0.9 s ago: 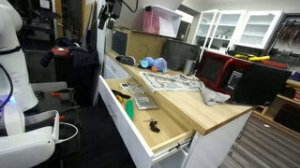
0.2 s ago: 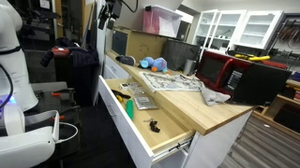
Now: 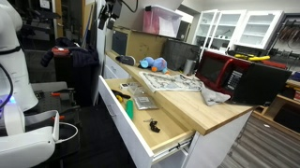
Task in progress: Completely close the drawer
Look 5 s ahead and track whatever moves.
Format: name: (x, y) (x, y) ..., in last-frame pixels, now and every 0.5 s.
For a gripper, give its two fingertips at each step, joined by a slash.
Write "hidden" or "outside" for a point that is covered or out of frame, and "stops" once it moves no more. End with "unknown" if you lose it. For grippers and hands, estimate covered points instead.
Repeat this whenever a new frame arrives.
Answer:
wide white drawer with wooden interior: (140, 117) (140, 117) (140, 117) (140, 117) (140, 117) (140, 117) (140, 117) (140, 117) (140, 117) (142, 116) (146, 116)
gripper: (110, 29)/(101, 29) (113, 34)/(105, 34) (113, 61)/(108, 57) (117, 81)/(112, 74) (116, 101)/(112, 91) (107, 116)/(104, 106) (109, 113)/(107, 108) (109, 106)/(108, 106) (113, 105)/(113, 105) (116, 109)/(116, 109) (125, 110)/(125, 110)

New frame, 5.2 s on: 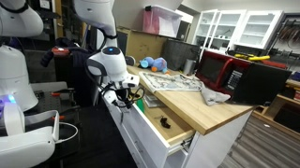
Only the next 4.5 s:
wide white drawer with wooden interior: (148, 116) (152, 115) (156, 115) (157, 114) stops
gripper: (129, 108)/(129, 108) (138, 104)/(138, 104) (147, 102)/(147, 102) (144, 104)/(142, 103) (131, 115)/(126, 109) (117, 116)/(111, 108) (117, 97)/(111, 91) (123, 74)/(116, 70) (127, 61)/(120, 57) (129, 50)/(122, 47)

